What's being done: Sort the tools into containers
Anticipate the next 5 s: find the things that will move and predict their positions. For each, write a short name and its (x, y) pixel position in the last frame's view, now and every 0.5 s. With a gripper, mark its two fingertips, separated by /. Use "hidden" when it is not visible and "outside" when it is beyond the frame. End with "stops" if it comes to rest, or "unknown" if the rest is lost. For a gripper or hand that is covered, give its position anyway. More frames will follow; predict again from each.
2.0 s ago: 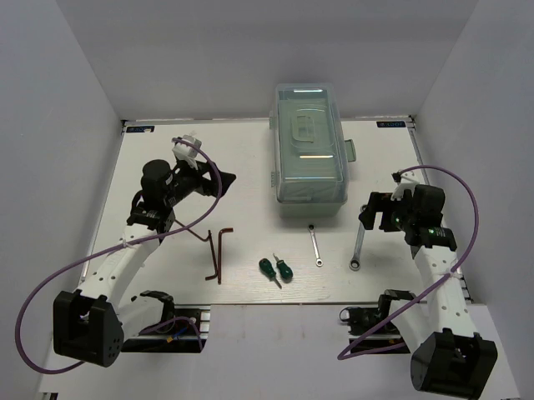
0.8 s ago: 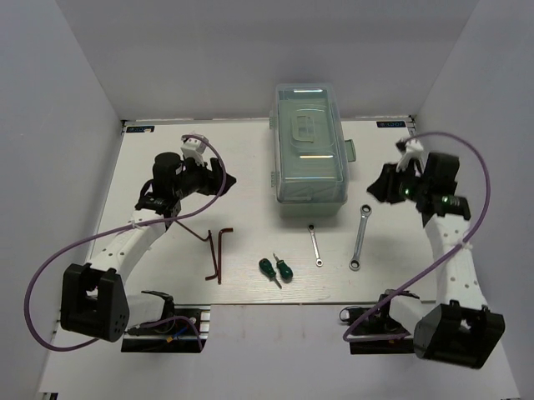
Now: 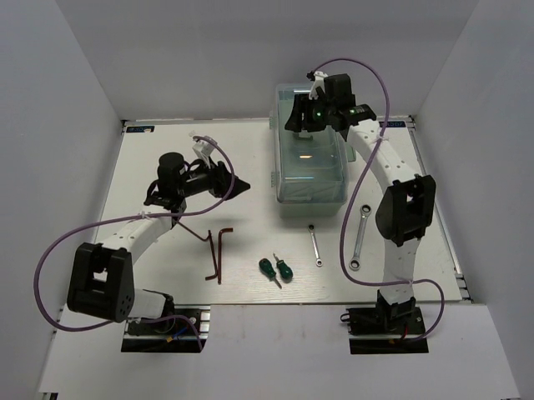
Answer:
robot's left gripper: (238, 178)/(249, 185) (244, 178)/(251, 181) (260, 161)/(265, 163) (262, 154)/(271, 157) (281, 128)/(291, 134) (289, 130)/(299, 134) (293, 127)/(305, 131) (299, 128)/(310, 130) (301, 125)/(308, 125) (305, 121)/(310, 121) (303, 118)/(306, 118)
robot's right gripper: (287, 127)/(300, 126) (287, 124)/(300, 126) (289, 124)/(298, 127) (291, 123)/(299, 127) (292, 124)/(299, 128) (292, 124)/(299, 128) (293, 124)/(299, 128) (296, 119)/(303, 125) (333, 120)/(344, 126) (347, 149)/(363, 157) (361, 161)/(370, 167)

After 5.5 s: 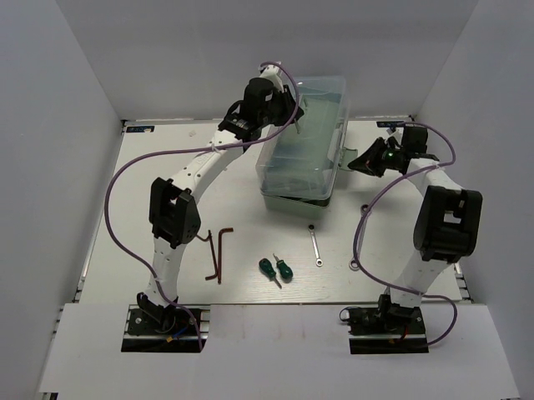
green toolbox with clear lid: (304, 147) (303, 147) (303, 147) (303, 146) (302, 145) (302, 144) (302, 142) (303, 139) (302, 138) (298, 138) (283, 145)
robot's left gripper: (299, 112)/(303, 111) (299, 112)/(303, 112) (261, 109)/(284, 108) (231, 181)/(231, 181) (255, 189)/(255, 189) (263, 191)/(263, 191) (272, 193)/(272, 193) (277, 196)/(277, 196) (284, 206)/(284, 206) (269, 216)/(270, 216) (252, 213)/(257, 211)
robot's right gripper: (349, 165)/(350, 165) (338, 151)/(338, 151) (335, 149)/(335, 149) (335, 151)/(335, 151) (335, 150)/(335, 150) (336, 149)/(336, 149) (326, 149)/(326, 149) (315, 142)/(315, 142) (294, 139)/(294, 139) (282, 141)/(282, 142) (281, 145)/(284, 145)

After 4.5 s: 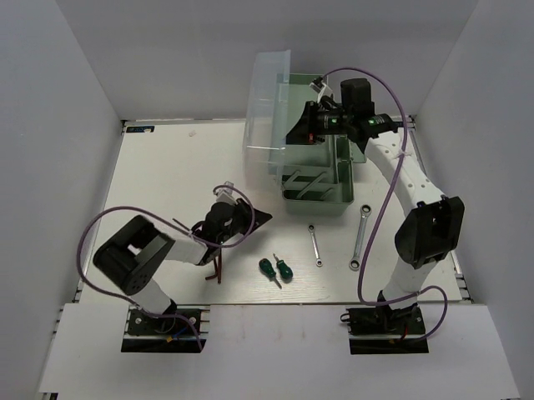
green toolbox with clear lid: (299, 138) (283, 145) (278, 145) (276, 145) (282, 146) stops
robot's left gripper: (271, 216)/(271, 216) (253, 214)/(258, 211) (231, 198)/(250, 197) (211, 205)/(233, 208) (208, 209)/(230, 213) (227, 212)/(227, 212) (224, 212)/(242, 220) (225, 212)/(243, 221) (225, 212)/(243, 221) (226, 213)/(243, 221) (240, 218)/(243, 220)
robot's right gripper: (282, 141)/(283, 141) (279, 146)/(283, 146) (338, 166)/(355, 163) (343, 193)/(357, 191) (350, 190)/(364, 188) (369, 187)/(372, 186) (355, 234)/(368, 234) (356, 230)/(368, 232) (357, 235)/(368, 236) (364, 235)/(369, 235) (368, 238)/(372, 238)

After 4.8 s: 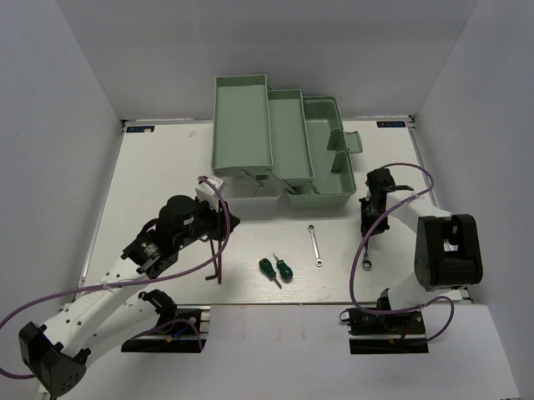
large silver wrench: (366, 237) (370, 233) (351, 175) hidden hidden hidden hidden hidden hidden hidden hidden
small silver wrench: (315, 245) (315, 245) (315, 245) (315, 245) (315, 245) (315, 245) (315, 245) (316, 246) (315, 251) (327, 245) (342, 201)
robot's left gripper: (233, 216)/(239, 219) (247, 224)/(251, 227) (261, 233)/(268, 240) (283, 236)/(295, 245) (321, 236)/(334, 240) (308, 245)/(321, 248) (311, 243)/(323, 245) (314, 244)/(316, 244) (312, 248)/(314, 249) (326, 245)/(328, 246) (351, 204)/(353, 205)
robot's right gripper: (365, 234)/(370, 234) (370, 234)/(375, 234) (354, 177)/(358, 176) (316, 150)/(326, 149) (354, 156)/(367, 156) (373, 203)/(386, 205) (375, 200)/(387, 204) (379, 200)/(390, 205) (381, 200)/(393, 206) (390, 202)/(390, 202) (394, 201)/(394, 201)

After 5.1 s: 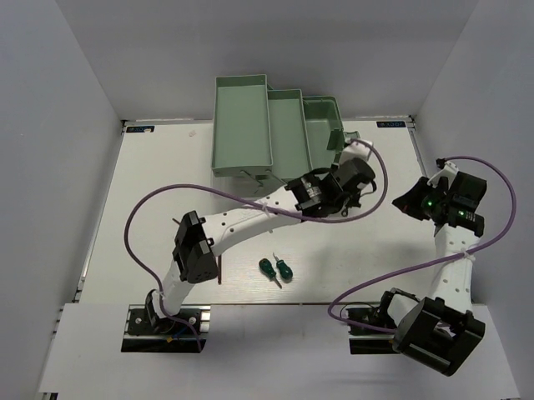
small silver wrench: (345, 193) hidden (331, 185) (331, 185) (331, 185) (331, 185) (331, 185) (331, 185) hidden (331, 185) (331, 185)
stubby green screwdriver: (283, 267) (283, 267) (283, 267) (283, 267) (283, 267) (283, 267) (283, 267) hidden hidden hidden (296, 154)
robot's left gripper: (351, 188)/(353, 189) (325, 157)/(328, 157) (323, 150)/(345, 156) (253, 185)/(266, 189) (225, 255)/(243, 255) (224, 258)/(242, 257) (222, 263)/(240, 262) (231, 268)/(249, 267) (254, 263)/(273, 262) (261, 268)/(280, 265) (264, 270)/(284, 267)
robot's right gripper: (395, 201)/(395, 201) (392, 202)/(392, 202) (378, 203)/(387, 205) (333, 231)/(334, 229) (298, 261)/(308, 246) (281, 267)/(291, 253) (281, 276)/(291, 261) (287, 267)/(292, 259) (294, 225)/(300, 214) (284, 146)/(293, 139) (293, 147)/(304, 141)

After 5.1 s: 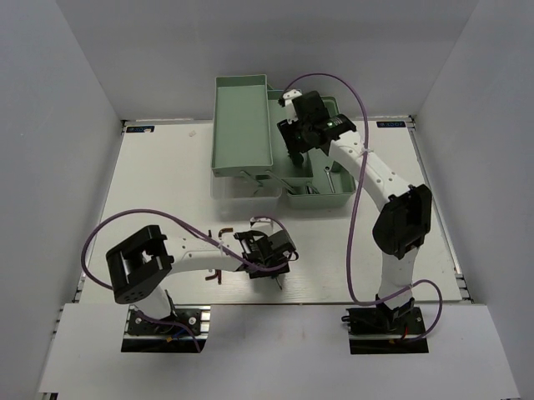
stubby green screwdriver: (274, 273) (275, 273) (279, 273) (285, 273) hidden hidden hidden hidden hidden hidden hidden
robot's left gripper: (264, 272)/(284, 268) (268, 271)/(287, 267) (275, 268)/(286, 267) (295, 250)/(307, 252) (306, 162)/(320, 164) (293, 141)/(305, 143) (287, 134)/(300, 137) (186, 205)/(212, 194) (188, 229)/(202, 219) (187, 236)/(195, 228) (187, 234)/(193, 230)
robot's right gripper: (290, 150)/(303, 143) (309, 160)/(326, 153) (333, 194)/(351, 188) (357, 214)/(357, 214) (364, 221)/(364, 221) (358, 224)/(359, 223) (352, 225)/(360, 223) (351, 227)/(353, 226) stops

